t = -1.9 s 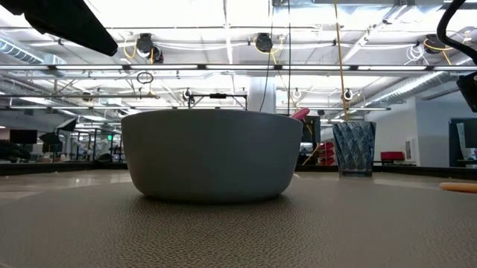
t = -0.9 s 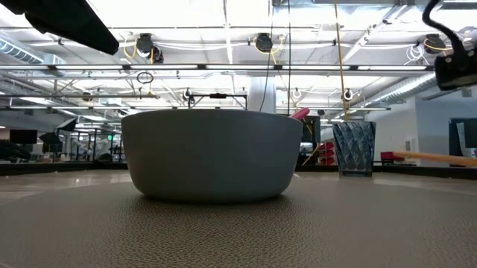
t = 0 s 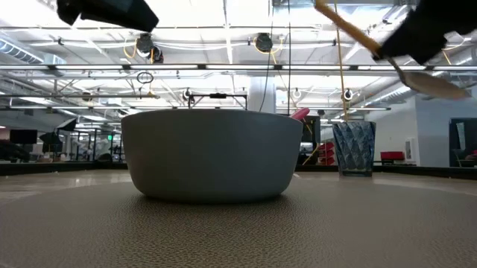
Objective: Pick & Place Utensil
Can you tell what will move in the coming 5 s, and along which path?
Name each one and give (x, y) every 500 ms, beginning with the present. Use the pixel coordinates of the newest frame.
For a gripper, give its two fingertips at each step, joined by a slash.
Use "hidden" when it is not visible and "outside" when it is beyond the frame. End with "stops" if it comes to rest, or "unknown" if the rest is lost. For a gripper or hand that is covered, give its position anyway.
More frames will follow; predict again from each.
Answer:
metal spoon with wooden handle: (391, 58) (359, 19) (349, 13) (333, 7) (303, 6) (293, 9) (288, 10) (282, 16) (276, 22) (275, 23) (271, 26)
robot's left gripper: (153, 27)/(157, 23) (175, 19)/(180, 14) outside outside outside outside outside outside outside outside outside
robot's right gripper: (365, 67)/(364, 70) (330, 17)/(328, 20) (322, 9)/(320, 13) outside (274, 1)/(272, 6) (267, 6)/(265, 10) (264, 7)/(262, 12) (255, 19)/(254, 24) (251, 23)/(250, 27) (251, 22)/(250, 27) (252, 18)/(249, 30)

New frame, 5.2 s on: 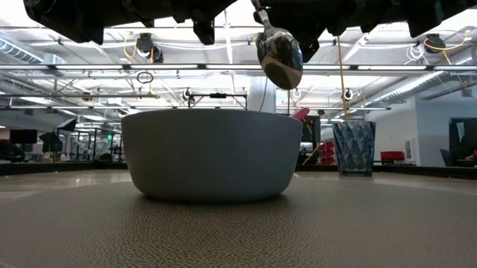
metal spoon with wooden handle: (269, 28) (259, 47) (235, 59) (216, 72) (198, 90) (210, 128) (225, 147) stops
robot's left gripper: outside outside (236, 4)/outside (224, 36)/(224, 31) (217, 58)/(217, 53) (207, 85)/(207, 75) (207, 93)/(207, 89) (211, 88)/(211, 88) (195, 86)/(196, 85) (164, 72)/(164, 71) (160, 63)/(160, 62)
robot's right gripper: (253, 17)/(249, 31) (272, 1)/(265, 17) outside/(302, 0) outside/(329, 14) outside/(337, 15) (344, 0)/(336, 15) (344, 1)/(335, 15) (345, 49)/(339, 57) (332, 80)/(333, 82) (341, 110)/(343, 110) (335, 117)/(341, 118)

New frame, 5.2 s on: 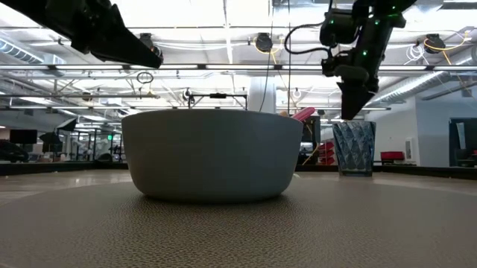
blue faceted drinking glass: (355, 148) (355, 148) (358, 148) (362, 147) (363, 147) (371, 128) (363, 106) (347, 85) (330, 49) (323, 20) (342, 49)
robot's right gripper: (338, 124)/(343, 124) (340, 127)/(344, 127) (349, 138)/(352, 137) (350, 138)/(351, 138) (353, 138)/(353, 138) (364, 125)/(364, 125) (359, 87)/(359, 87) (343, 64)/(343, 65) (331, 22)/(331, 23) outside (350, 16)/(349, 17)

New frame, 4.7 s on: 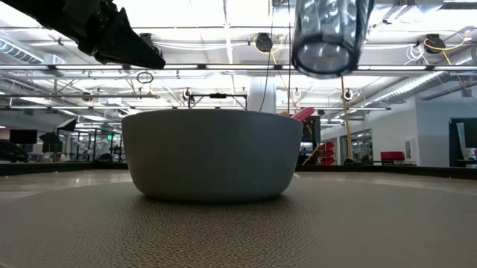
blue faceted drinking glass: (332, 21) (348, 67) (369, 113) (363, 116) (360, 120) (360, 122) (362, 125) stops
robot's left gripper: (164, 64)/(165, 63) (163, 65)/(164, 64) (163, 65)/(164, 64) (163, 65)/(164, 64) (162, 65)/(163, 64) (162, 64)/(162, 63) (162, 64)/(162, 63) (162, 64)/(162, 63) (161, 64)/(162, 63) (154, 78)/(154, 77) (139, 71)/(139, 72)
robot's right gripper: outside (354, 37)/(353, 38) (373, 82)/(372, 83) (364, 78)/(363, 79) (365, 88)/(364, 88) (369, 101)/(368, 102) (382, 95)/(369, 102) (377, 71)/(360, 83) outside/(323, 8) (260, 4)/(259, 12) (250, 48)/(251, 53)

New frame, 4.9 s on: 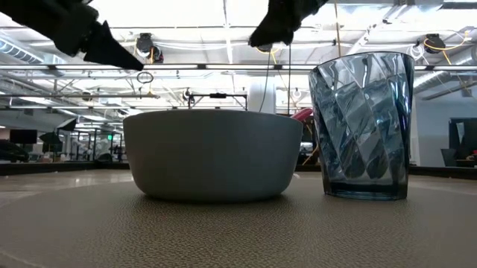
robot's left gripper: (144, 67)/(145, 67) (135, 74)/(135, 73) (136, 82)/(135, 82) (136, 82)/(136, 81) (135, 81)/(135, 80) (135, 81)/(134, 80) (135, 81)/(134, 80) (135, 81)/(134, 80) (134, 82)/(133, 81) (132, 86)/(131, 85) (131, 88)/(130, 87)
robot's right gripper: (247, 45)/(248, 49) (249, 69)/(250, 73) (264, 125)/(264, 127) (273, 142)/(273, 146) (272, 157)/(273, 159) (275, 168)/(277, 169) (278, 176)/(281, 176) (286, 183)/(289, 181) (282, 182)/(284, 180) (286, 182)/(286, 182) (315, 171)/(315, 171)

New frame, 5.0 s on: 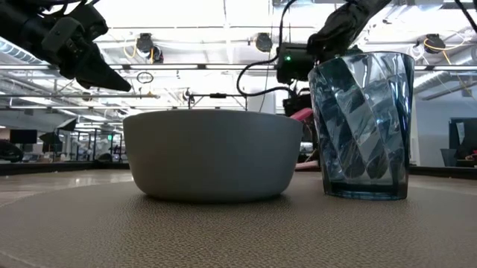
pink plastic knife: (306, 165) (338, 171) (368, 177) (360, 175) stops
robot's left gripper: (131, 88)/(130, 87) (131, 88)/(130, 87) (132, 86)/(132, 85) (134, 83)/(133, 82) (133, 83)/(133, 82) (135, 93)/(135, 92) (135, 102)/(135, 102) stops
robot's right gripper: (315, 171)/(315, 171) (367, 152)/(367, 152) (450, 193)/(450, 193) (414, 183)/(414, 182) (362, 163)/(362, 164) (298, 143)/(298, 144) (273, 160)/(276, 161) (273, 175)/(276, 175) (276, 176)/(279, 175) (279, 178)/(281, 176) (294, 187)/(296, 185)

